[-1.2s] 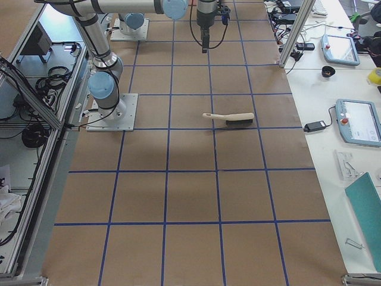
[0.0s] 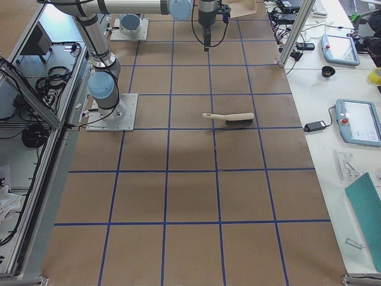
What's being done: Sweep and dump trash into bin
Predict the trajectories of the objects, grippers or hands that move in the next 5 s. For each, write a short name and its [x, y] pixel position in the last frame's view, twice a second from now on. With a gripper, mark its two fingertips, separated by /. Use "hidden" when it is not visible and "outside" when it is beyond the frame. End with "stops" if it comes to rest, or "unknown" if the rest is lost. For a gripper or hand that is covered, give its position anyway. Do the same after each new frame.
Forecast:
beige dustpan: [239, 6] [237, 12] [236, 18] [233, 23] [231, 27] [229, 31] [227, 32] stops
robot's left gripper: outside [232, 1]/[237, 1] [232, 6]/[237, 7] [231, 11]/[235, 12] [227, 15]/[231, 16] [226, 17]/[230, 18] [222, 18]/[226, 19] [223, 17]/[228, 18] [225, 10]/[236, 11] outside outside

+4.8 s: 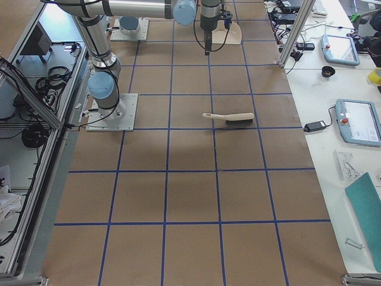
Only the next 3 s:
robot's left gripper: outside outside outside outside outside outside/[209, 2] outside/[207, 4]

